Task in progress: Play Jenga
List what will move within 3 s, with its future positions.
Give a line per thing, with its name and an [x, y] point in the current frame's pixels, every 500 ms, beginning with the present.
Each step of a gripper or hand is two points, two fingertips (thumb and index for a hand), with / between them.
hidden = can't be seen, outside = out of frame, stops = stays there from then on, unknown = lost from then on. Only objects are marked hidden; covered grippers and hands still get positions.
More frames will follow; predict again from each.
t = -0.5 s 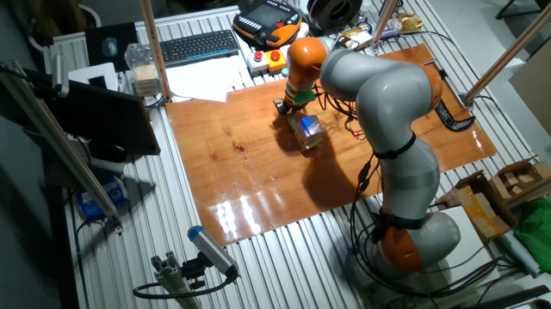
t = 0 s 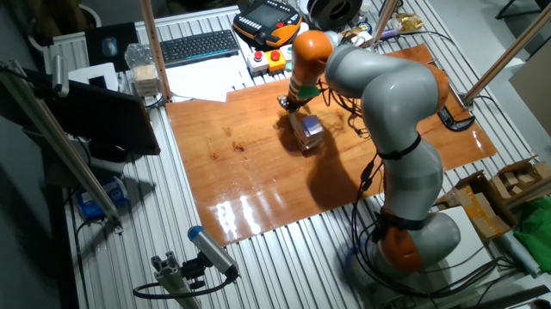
robot gripper: [288, 112]/[297, 110] [298, 112]/[307, 109] [308, 111]/[317, 109] [319, 111]/[326, 108] [323, 112]/[331, 110] stops
human hand: outside outside outside outside [193, 9]/[203, 9] [186, 27]/[193, 27] [196, 38]/[206, 40]

